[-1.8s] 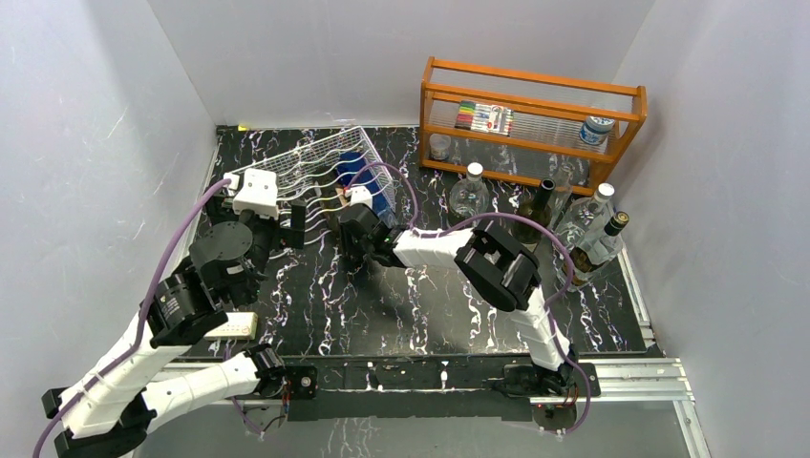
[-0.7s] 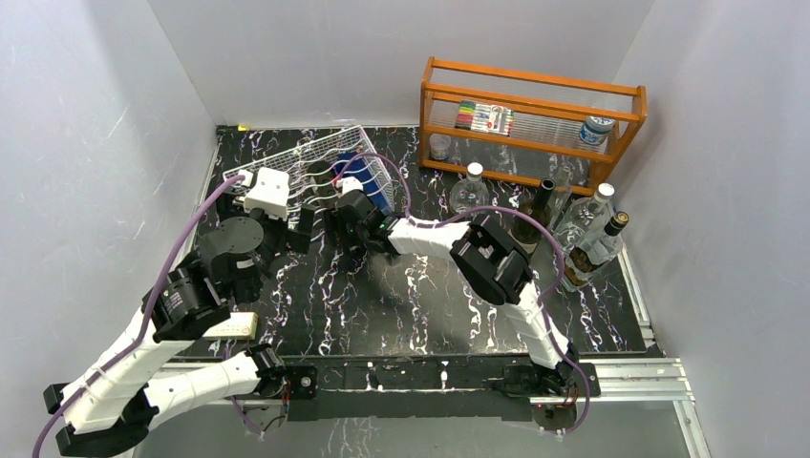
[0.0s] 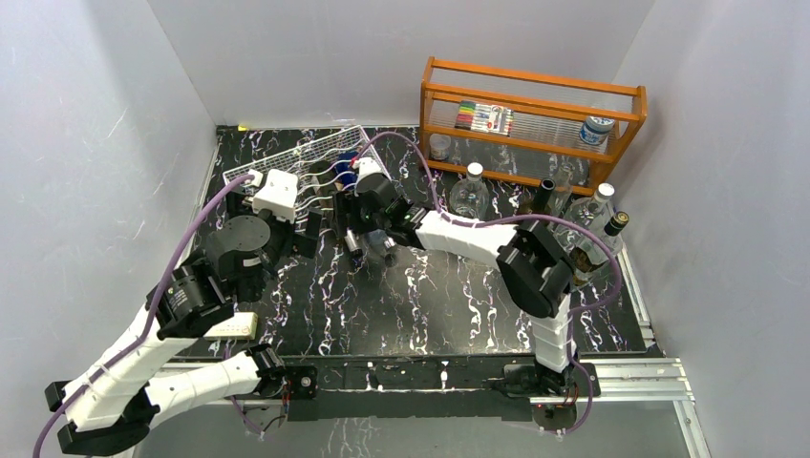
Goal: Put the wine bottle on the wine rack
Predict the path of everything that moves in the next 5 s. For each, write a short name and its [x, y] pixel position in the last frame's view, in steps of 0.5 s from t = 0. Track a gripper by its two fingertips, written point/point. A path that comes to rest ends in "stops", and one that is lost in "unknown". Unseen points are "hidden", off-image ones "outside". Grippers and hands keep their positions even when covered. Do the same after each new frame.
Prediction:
green wine bottle with cream label: [528, 224] [528, 224] [528, 224] [528, 224] [528, 225] [526, 227] [525, 230] [506, 248] [472, 260] [444, 273] [440, 277]
robot's left gripper: [263, 201]/[313, 215] [267, 214]/[315, 227] [320, 236]/[360, 250] [335, 234]/[372, 252] [342, 237]/[377, 258] [343, 237]/[378, 259] [343, 236]/[379, 258] [346, 237]/[381, 258] [366, 248]/[397, 271] [408, 273]/[430, 296] [418, 278]/[437, 302]
robot's right gripper: [333, 224]/[360, 217] [389, 200]/[420, 195] [466, 191]/[505, 189] [525, 177]/[568, 184] [540, 185]/[571, 193] [540, 188]/[554, 191] [533, 196]/[548, 198] [514, 206]/[528, 207] [481, 221]/[492, 221] [465, 232]/[474, 233] [462, 237]/[471, 238]

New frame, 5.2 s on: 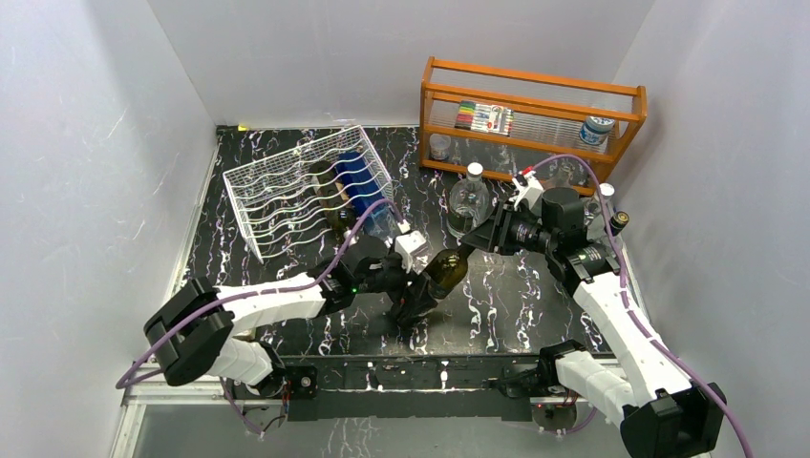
green wine bottle with cream label: [438, 278] [434, 283] [423, 278] [405, 257] [399, 254] [393, 252] [388, 250] [386, 249] [387, 249] [393, 248] [395, 248]
robot's left gripper: [419, 279]/[437, 303] [427, 284]/[438, 306] [413, 272]/[425, 298] [388, 242]/[397, 274] [382, 232]/[382, 264] [388, 227]/[382, 257] [388, 226]/[381, 255] [386, 228]/[378, 257] [385, 229]/[376, 258] [385, 228]/[377, 260] [376, 213]/[377, 254]
robot's right gripper: [462, 237]/[470, 238] [460, 243]/[468, 243] [458, 245]/[466, 243] [455, 233]/[469, 227] [450, 242]/[462, 233] [423, 273]/[437, 258] [420, 279]/[437, 264] [416, 287]/[430, 274] [417, 289]/[423, 281] [419, 290]/[426, 282] [425, 288]/[432, 280]

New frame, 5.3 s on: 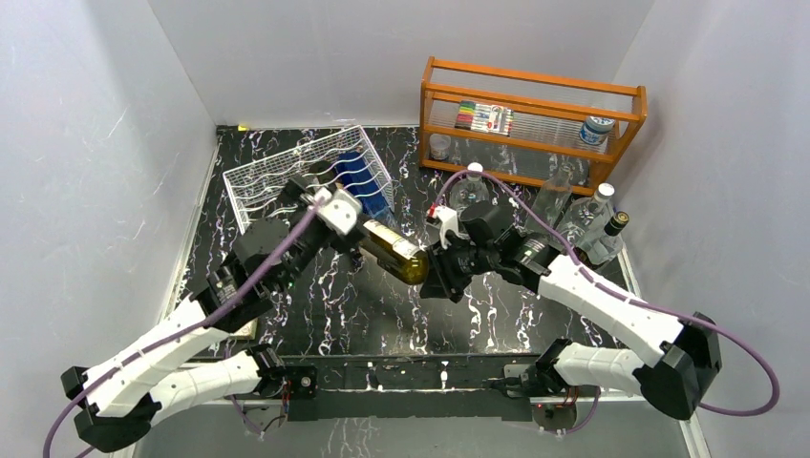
green wine bottle with cream label: [391, 251] [360, 260] [333, 261] [327, 250] [317, 236] [310, 224] [305, 215] stops
robot's left gripper: [316, 175]/[356, 208] [298, 179]/[347, 197] [284, 189]/[332, 205] [283, 192]/[332, 208] [281, 188]/[330, 204] [279, 191]/[328, 207] [281, 193]/[329, 210] [284, 195]/[331, 213] [284, 195]/[331, 212] [284, 193]/[332, 211] [262, 185]/[313, 202]
robot's right gripper: [419, 294]/[427, 287] [387, 311]/[396, 305] [353, 297]/[363, 292] [345, 291]/[355, 286] [325, 276]/[335, 273] [313, 261]/[324, 259] [303, 256]/[314, 254] [305, 255]/[316, 253] [295, 249]/[318, 246] [294, 234]/[320, 233] [339, 232]/[365, 230]

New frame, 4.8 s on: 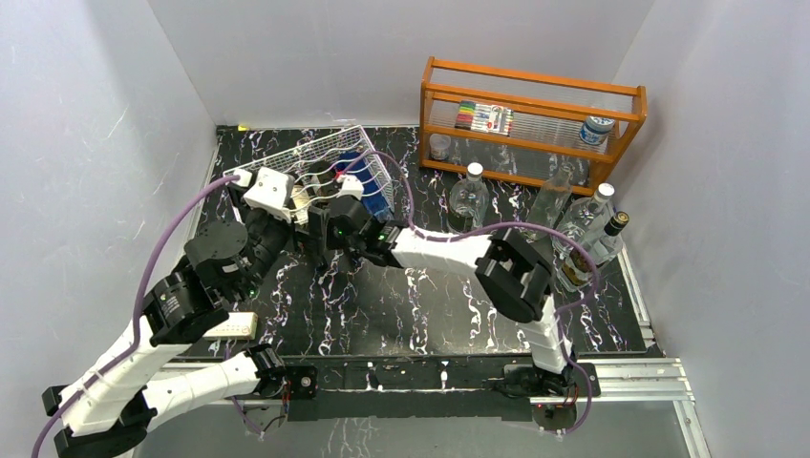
clear glass wine bottle: [547, 207] [547, 207] [547, 207] [546, 209] [545, 210] [544, 211] [527, 226] [490, 253] [446, 283] [427, 287] [420, 287]
robot's left gripper: [281, 191]/[329, 208] [257, 190]/[307, 206] [295, 213]/[338, 231] [314, 228]/[354, 243] [324, 230]/[364, 246] [328, 236]/[367, 253] [327, 236]/[366, 252] [338, 236]/[375, 252] [370, 246]/[402, 268] [394, 268]/[418, 293] [393, 282]/[414, 310]
robot's right gripper: [305, 234]/[330, 233] [376, 221]/[404, 221] [470, 183]/[504, 189] [537, 169]/[572, 181] [549, 171]/[581, 183] [556, 168]/[570, 172] [552, 177]/[567, 180] [533, 191]/[547, 193] [492, 212]/[503, 211] [442, 246]/[451, 243] [432, 246]/[439, 242]

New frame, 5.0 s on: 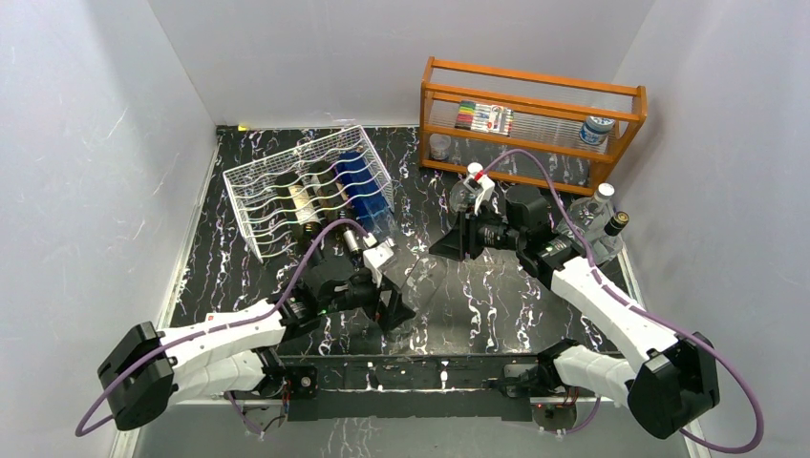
clear glass wine bottle: [420, 287] [419, 286] [413, 268] [408, 249] [405, 237] [400, 237] [399, 243] [401, 249] [398, 256] [365, 275] [323, 277]
robot's left gripper: [395, 287]/[415, 313] [405, 293]/[416, 309] [397, 272]/[406, 293] [381, 232]/[385, 255] [380, 215]/[379, 236] [384, 217]/[383, 238] [383, 221]/[381, 242] [367, 216]/[376, 254] [332, 193]/[368, 229] [283, 169]/[333, 190] [269, 173]/[320, 192]
robot's right gripper: [429, 248]/[436, 244] [430, 247]/[436, 243] [431, 248]/[439, 238] [438, 240]/[455, 222] [431, 241]/[447, 222] [410, 257]/[423, 238] [407, 263]/[418, 249] [412, 269]/[425, 256] [406, 279]/[419, 266] [362, 299]/[379, 287] [317, 290]/[336, 281]

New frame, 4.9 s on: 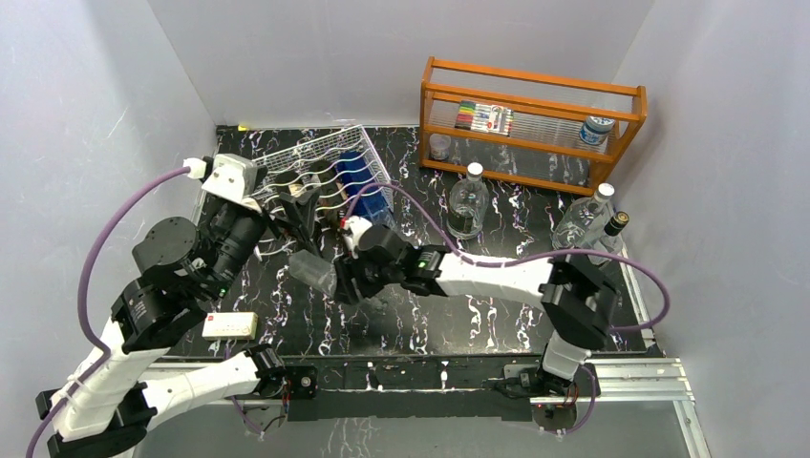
clear glass wine bottle: [327, 278] [309, 271] [299, 260] [289, 249] [279, 238] [276, 234] [275, 230] [274, 227] stops
robot's left gripper: [270, 167]/[322, 186] [273, 174]/[323, 193] [272, 174]/[322, 194] [269, 177]/[319, 196] [269, 179]/[319, 198] [270, 179]/[320, 198] [270, 179]/[320, 198] [268, 179]/[318, 198] [266, 179]/[317, 198] [263, 178]/[314, 197] [259, 180]/[309, 199]
robot's right gripper: [335, 296]/[353, 284] [314, 287]/[334, 279] [291, 272]/[312, 265] [274, 256]/[295, 250] [264, 243]/[285, 239] [261, 239]/[282, 235] [260, 240]/[281, 234] [256, 239]/[281, 233] [257, 236]/[283, 231] [264, 228]/[291, 225] [308, 228]/[334, 223]

